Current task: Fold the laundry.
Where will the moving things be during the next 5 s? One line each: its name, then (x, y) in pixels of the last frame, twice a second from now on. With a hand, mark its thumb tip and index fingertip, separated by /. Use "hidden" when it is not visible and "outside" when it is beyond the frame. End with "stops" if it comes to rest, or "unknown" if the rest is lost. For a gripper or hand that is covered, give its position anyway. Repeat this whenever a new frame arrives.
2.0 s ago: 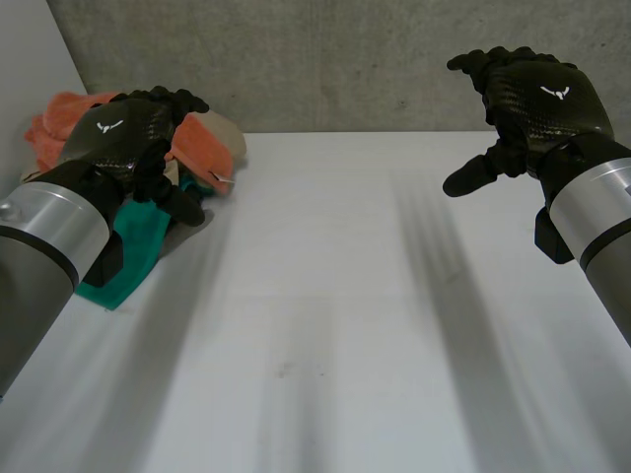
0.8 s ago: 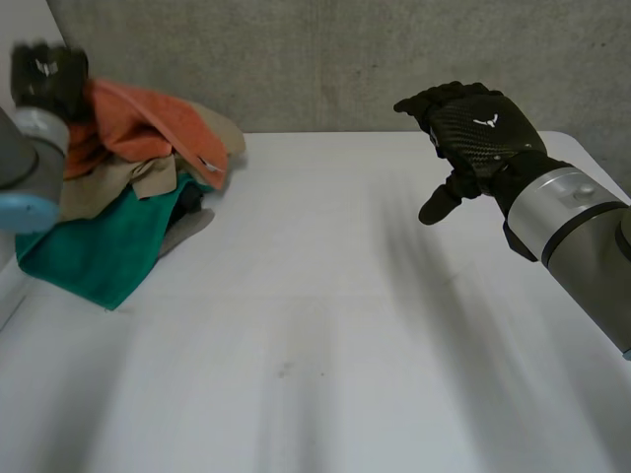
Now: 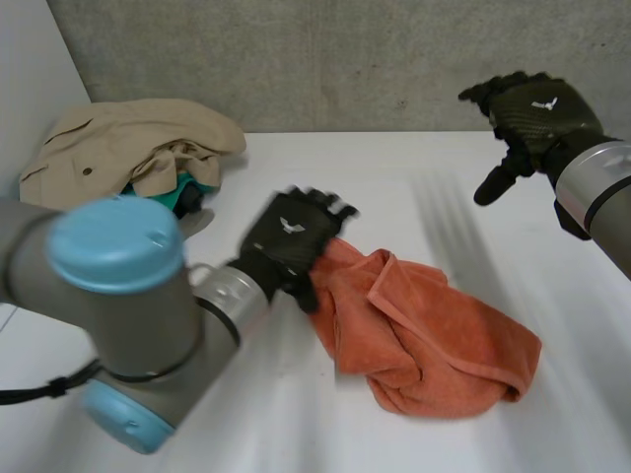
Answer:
orange towel: (414, 332) (408, 332) (370, 271) (374, 237) (377, 203) (370, 198) (345, 237) (320, 276) (315, 278) (317, 274) (306, 275)
left robot hand: (312, 307)/(354, 210) (215, 324)/(238, 221) (270, 311)/(284, 223) (286, 328)/(298, 240) (303, 345)/(313, 258) (304, 359)/(316, 271) (283, 368)/(304, 280) (261, 377)/(292, 289) (206, 294)/(236, 242) (243, 272)/(258, 246) (219, 266)/(233, 241)
right robot hand: (479, 200)/(461, 97) (405, 323)/(385, 288) (341, 128)/(331, 104) outside outside outside outside (488, 274)/(477, 258) (479, 259)/(470, 244) (500, 239)/(489, 219) (508, 256)/(480, 196)

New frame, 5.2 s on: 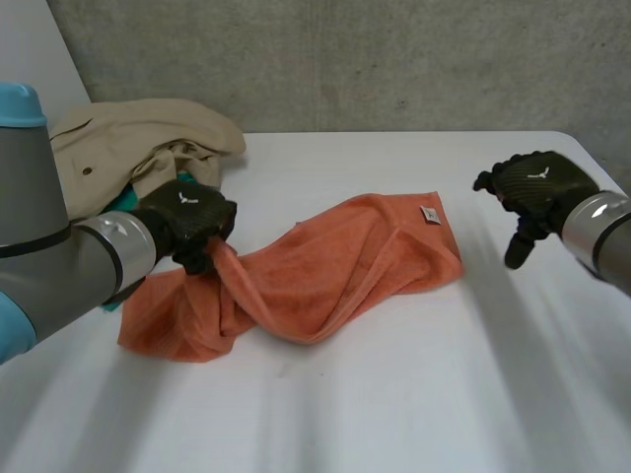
orange towel: (301, 276) (283, 262) (274, 254) (271, 250) (320, 74) (332, 138) (344, 203) (354, 254) (357, 252) (384, 261) (399, 238)
left robot hand: (209, 264)/(223, 239) (190, 223)/(203, 194) (186, 204)/(197, 172) (191, 199)/(201, 166) (150, 2)/(163, 0) (160, 115)/(180, 92) (170, 229)/(196, 184) (182, 322)/(211, 264) (203, 334)/(218, 301) (176, 274)/(187, 249) (192, 242)/(206, 206)
right robot hand: (511, 263)/(476, 187) (442, 254)/(414, 211) (397, 269)/(368, 233) (370, 300)/(333, 252) outside outside outside (475, 284)/(458, 257) (486, 277)/(471, 249) (553, 262)/(527, 236) (551, 211)/(523, 182)

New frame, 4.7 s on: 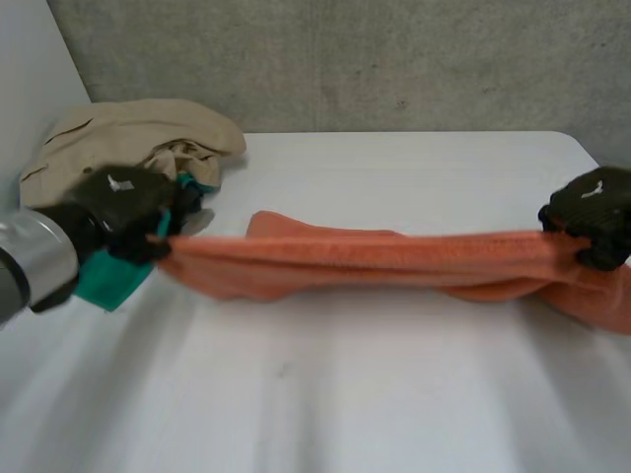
orange towel: (394, 264) (402, 221) (410, 178) (401, 170) (384, 225) (362, 238) (371, 246) (376, 250) (375, 249) (373, 249) (387, 307)
left robot hand: (166, 250)/(175, 229) (209, 237)/(226, 190) (253, 223)/(278, 152) (292, 224)/(310, 154) (211, 169)/(219, 145) (211, 208)/(221, 186) (222, 265)/(234, 240) (226, 301)/(239, 273) (219, 305)/(232, 277) (213, 310)/(225, 280) (196, 384)/(227, 352)
right robot hand: (580, 256)/(549, 231) (531, 180)/(505, 149) (483, 105)/(460, 68) (455, 65)/(449, 23) (512, 140)/(504, 102) (500, 169)/(488, 136) (518, 246)/(500, 193) (536, 289)/(516, 231) (554, 283)/(538, 241) (572, 276)/(560, 250) (616, 337)/(601, 318)

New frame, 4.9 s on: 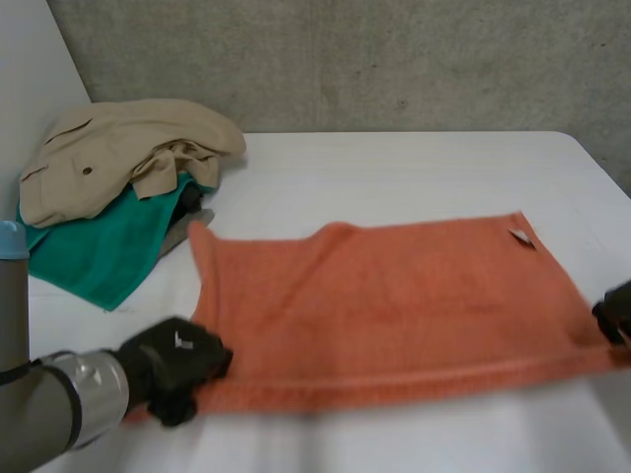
orange towel: (386, 313) (389, 282) (387, 222) (372, 130) (367, 156) (373, 243) (376, 244) (380, 261) (385, 323) (391, 298) (386, 297)
left robot hand: (191, 408)/(223, 374) (217, 290)/(244, 260) (218, 180)/(241, 152) (210, 115)/(224, 89) (198, 188)/(216, 148) (182, 314)/(210, 259) (178, 327)/(199, 289) (177, 326)/(194, 301) (169, 333)/(196, 303) (182, 273)/(209, 226) (186, 274)/(224, 195)
right robot hand: (627, 355)/(611, 337) (574, 268)/(560, 243) (557, 169)/(548, 139) (583, 87)/(580, 57) (596, 138)/(594, 113) (590, 241)/(585, 225) (589, 252)/(582, 235) (601, 272)/(590, 254) (612, 297)/(591, 275) (605, 272)/(583, 227) (613, 308)/(596, 260)

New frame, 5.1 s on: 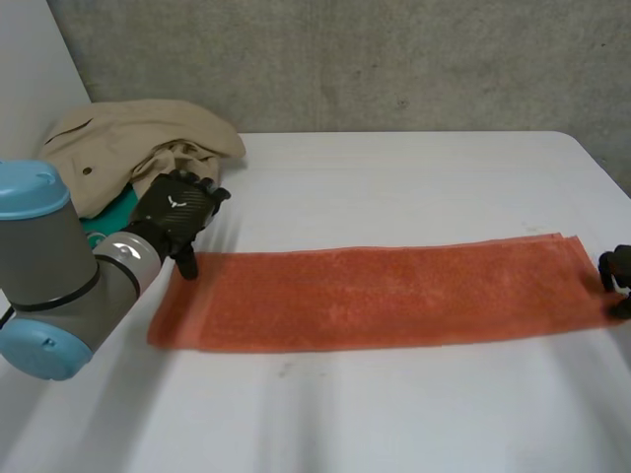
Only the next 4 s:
orange towel: (386, 297) (458, 304) (380, 309) (370, 308) (366, 308) (380, 309) stops
left robot hand: (190, 275)/(228, 195) (183, 275)/(218, 188) (192, 295)/(230, 206) (196, 294)/(231, 202) (204, 298)/(238, 202) (229, 317)/(266, 222) (231, 321)/(267, 225) (227, 321)/(261, 225) (223, 321)/(255, 225)
right robot hand: (611, 312)/(608, 288) (625, 225)/(611, 189) (373, 345)/(296, 270) (339, 353)/(284, 295) (341, 355)/(307, 312) (486, 338)/(469, 298) (510, 335)/(497, 296) (504, 335)/(490, 298) (498, 335)/(484, 301)

